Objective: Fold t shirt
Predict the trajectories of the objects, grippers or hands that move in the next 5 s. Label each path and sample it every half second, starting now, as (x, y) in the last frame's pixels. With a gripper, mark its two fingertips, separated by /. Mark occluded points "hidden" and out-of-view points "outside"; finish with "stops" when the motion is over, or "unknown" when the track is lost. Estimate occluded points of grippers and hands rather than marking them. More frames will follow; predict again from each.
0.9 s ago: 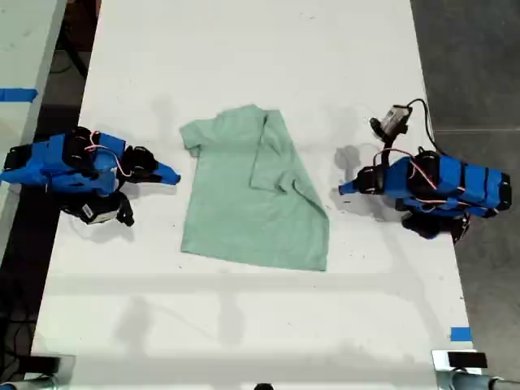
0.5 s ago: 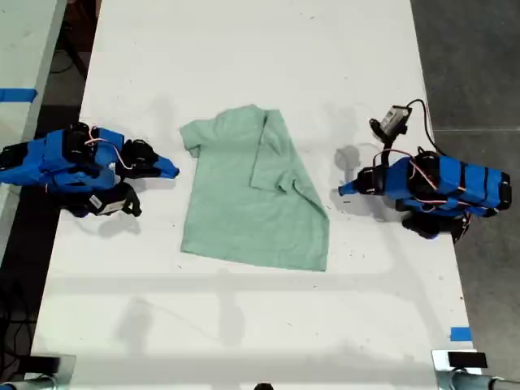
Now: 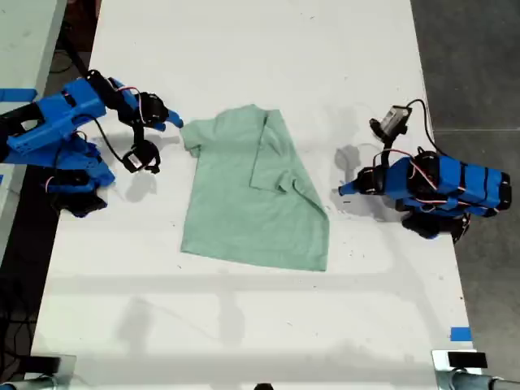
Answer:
robot's left gripper: (172, 123)/(181, 121) (189, 137)/(190, 137) (221, 136)/(221, 136) (248, 151)/(254, 152) (217, 122)/(217, 122) (184, 166)/(185, 166) (179, 177)/(179, 177) stops

